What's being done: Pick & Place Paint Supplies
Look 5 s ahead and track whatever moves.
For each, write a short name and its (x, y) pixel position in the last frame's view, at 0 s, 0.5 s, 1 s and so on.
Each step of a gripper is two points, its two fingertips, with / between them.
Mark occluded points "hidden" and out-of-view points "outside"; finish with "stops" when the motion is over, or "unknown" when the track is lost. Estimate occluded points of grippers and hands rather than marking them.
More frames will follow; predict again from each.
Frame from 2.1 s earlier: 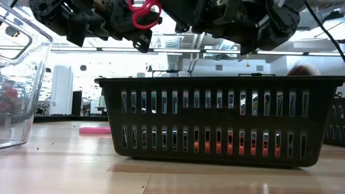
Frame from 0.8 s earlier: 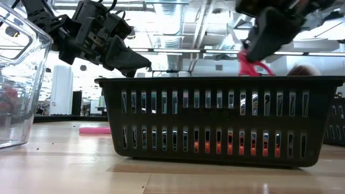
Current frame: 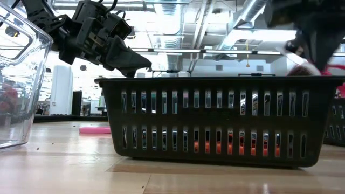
pink-handled scissors: (108, 130) (108, 130) (108, 130) (108, 130) (108, 130) (108, 130) (113, 131) (119, 130) (123, 129) stops
robot's left gripper: (149, 63)/(148, 62) (149, 64)/(148, 63) (147, 69)/(146, 68) (126, 105)/(118, 101) (116, 110)/(106, 111) (108, 121)/(95, 124) (103, 135)/(95, 138) (107, 134)/(106, 134) (122, 97)/(122, 97) (134, 111)/(132, 111) (134, 133)/(130, 136)
robot's right gripper: (314, 70)/(314, 71) (336, 112)/(330, 113) (297, 77)/(284, 87) (209, 3)/(202, 16) (208, 26)/(203, 35) (208, 26)/(203, 34) (208, 25)/(202, 33) (208, 25)/(202, 33) (202, 19)/(197, 28) (196, 25)/(192, 33) (199, 28)/(194, 36)

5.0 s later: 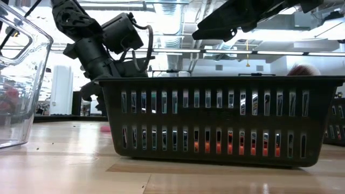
pink-handled scissors: (123, 129) (119, 128) (111, 128) (103, 128) (103, 128) (109, 128) (115, 128) (112, 128) (112, 128) (114, 128) (124, 128)
robot's left gripper: (134, 133)/(130, 136) (131, 137)/(130, 137) (129, 118)/(129, 118) (114, 109)/(114, 109) (105, 127)/(98, 130) (103, 134)/(101, 135) (109, 128)/(109, 128) (110, 113)/(110, 113) (104, 119)/(102, 120) (104, 128)/(101, 131) (110, 127)/(110, 127)
robot's right gripper: (199, 28)/(194, 36) (199, 28)/(194, 36) (199, 29)/(194, 36) (199, 30)/(195, 37) (200, 31)/(195, 38) (203, 28)/(197, 36) (203, 30)/(197, 38) (200, 37)/(194, 44) (199, 35)/(194, 42) stops

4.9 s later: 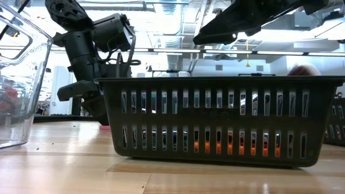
robot's left gripper: (110, 128)/(110, 128) (115, 125)/(115, 125) (118, 123)/(118, 123) (116, 120)/(114, 120) (115, 127)/(111, 128) (112, 133)/(112, 133) (119, 115)/(119, 115) (120, 114)/(120, 114) (123, 129)/(119, 131) (120, 133)/(120, 133) (122, 126)/(122, 126)
robot's right gripper: (201, 34)/(195, 41) (201, 34)/(195, 41) (200, 35)/(194, 42) (200, 35)/(194, 42) (200, 35)/(194, 42) (200, 35)/(194, 42) (199, 30)/(193, 38) (174, 53)/(170, 60) (173, 55)/(169, 63) (175, 56)/(170, 64) (175, 60)/(171, 67)

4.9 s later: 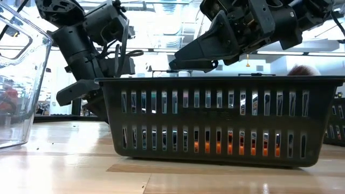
robot's left gripper: (121, 127)/(121, 127) (130, 121)/(130, 121) (134, 118)/(134, 118) (152, 98)/(152, 98) (167, 82)/(167, 82) (166, 80)/(166, 80) (145, 104)/(143, 103) (145, 134)/(142, 134) (145, 128)/(145, 128) (160, 107)/(159, 107) (160, 133)/(157, 134)
robot's right gripper: (176, 58)/(171, 65) (176, 92)/(177, 92) (179, 96)/(177, 87) (187, 98)/(182, 83) (185, 94)/(181, 82) (186, 94)/(184, 87) (192, 101)/(188, 89) (193, 102)/(189, 90) (192, 102)/(189, 91) (192, 104)/(188, 93) (194, 106)/(191, 96)

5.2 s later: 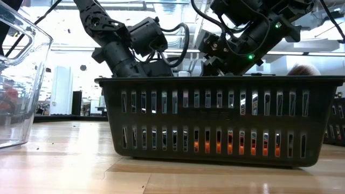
robot's left gripper: (158, 134)/(156, 136) (158, 133)/(158, 134) (163, 106)/(163, 106) (135, 120)/(132, 121) (132, 135)/(131, 136) (139, 129)/(139, 129) (143, 112)/(143, 112) (138, 123)/(135, 123) (139, 127)/(136, 129) (134, 138)/(134, 138) (140, 132)/(140, 132)

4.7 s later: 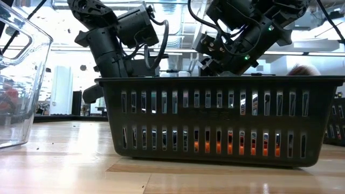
pink-handled scissors: hidden hidden hidden hidden hidden (163, 103) (167, 58) (212, 9) (288, 33) (324, 83) (335, 121)
robot's left gripper: (136, 135)/(136, 135) (144, 129)/(144, 129) (153, 121)/(153, 121) (155, 119)/(155, 119) (156, 118)/(156, 118) (162, 78)/(162, 78) (132, 32)/(132, 32) (118, 44)/(118, 44) stops
robot's right gripper: (191, 108)/(188, 100) (187, 106)/(184, 97) (184, 118)/(180, 107) (174, 123)/(171, 109) (173, 116)/(172, 114) (174, 109)/(174, 108) (155, 93)/(155, 92) (209, 10)/(208, 11) (287, 53)/(286, 53) (337, 96)/(335, 97) outside

